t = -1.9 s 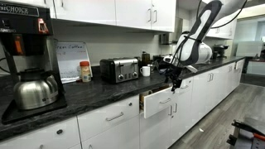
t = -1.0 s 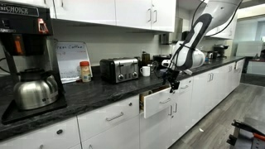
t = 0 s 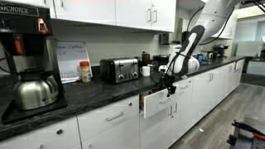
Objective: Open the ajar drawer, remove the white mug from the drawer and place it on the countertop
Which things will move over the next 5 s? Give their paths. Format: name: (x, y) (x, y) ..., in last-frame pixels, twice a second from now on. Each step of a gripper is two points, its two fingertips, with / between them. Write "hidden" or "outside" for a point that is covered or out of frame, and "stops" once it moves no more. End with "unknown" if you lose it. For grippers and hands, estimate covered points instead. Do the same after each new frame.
white-fronted wooden drawer: (154, 100) (154, 100) (156, 101) (159, 103) (163, 104) (166, 105) (169, 106) (172, 108) stops
white mug: hidden hidden hidden hidden (155, 97) (157, 98) (161, 99) (164, 100) stops
gripper: (161, 89)/(168, 96) (161, 91)/(168, 98) (163, 92)/(170, 99) (167, 94)/(176, 101) (173, 96)/(182, 102) (178, 97)/(188, 103) (182, 99)/(194, 104) (187, 100)/(199, 106) (188, 96)/(200, 101) (184, 82)/(193, 86) (177, 73)/(178, 79)

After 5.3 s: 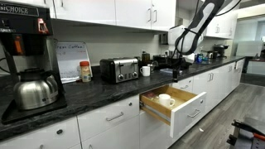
gripper: (178, 75)/(176, 82) (176, 81)/(171, 87) (172, 85)/(166, 90) (168, 88)/(163, 94) (168, 91)/(164, 96) (169, 93)/(166, 99) (168, 93)/(165, 99) (168, 93)/(164, 99) (167, 95)/(164, 100) (169, 95)/(166, 100) (166, 99)/(164, 102)

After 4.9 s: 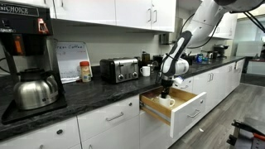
white mug: (165, 101) (165, 101) (164, 100) (164, 94) (167, 89) (168, 82) (167, 76) (165, 74) (164, 74) (161, 73) (159, 72)
gripper: (166, 99)/(164, 102) (165, 101)/(164, 102) (165, 101)/(165, 101) (165, 95)/(165, 95) (168, 89)/(168, 90) (169, 84)/(169, 84) (168, 78)/(168, 78) (166, 75)/(166, 76) (166, 75)/(165, 76) (164, 74)/(164, 74) (160, 72)/(160, 72)

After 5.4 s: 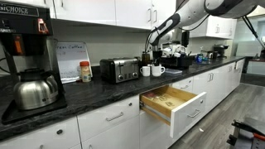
gripper: (158, 71)/(158, 71) (158, 73)/(158, 73) (158, 73)/(157, 74) (158, 74)/(157, 74) (158, 75)/(157, 75) (158, 74)/(157, 75) (158, 70)/(155, 72) (156, 65)/(152, 67) (153, 59)/(150, 61) (152, 53)/(149, 55) (153, 48)/(151, 50)

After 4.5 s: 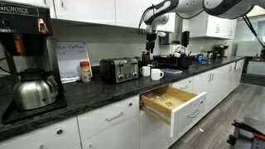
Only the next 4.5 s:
gripper: (152, 53)/(149, 55) (153, 48)/(150, 50) (154, 49)/(151, 50) (152, 43)/(150, 44) (156, 33)/(154, 33) (162, 33)/(159, 32) (167, 34)/(164, 32) (173, 33)/(170, 30) (177, 31)/(174, 28) (179, 30)/(177, 28)

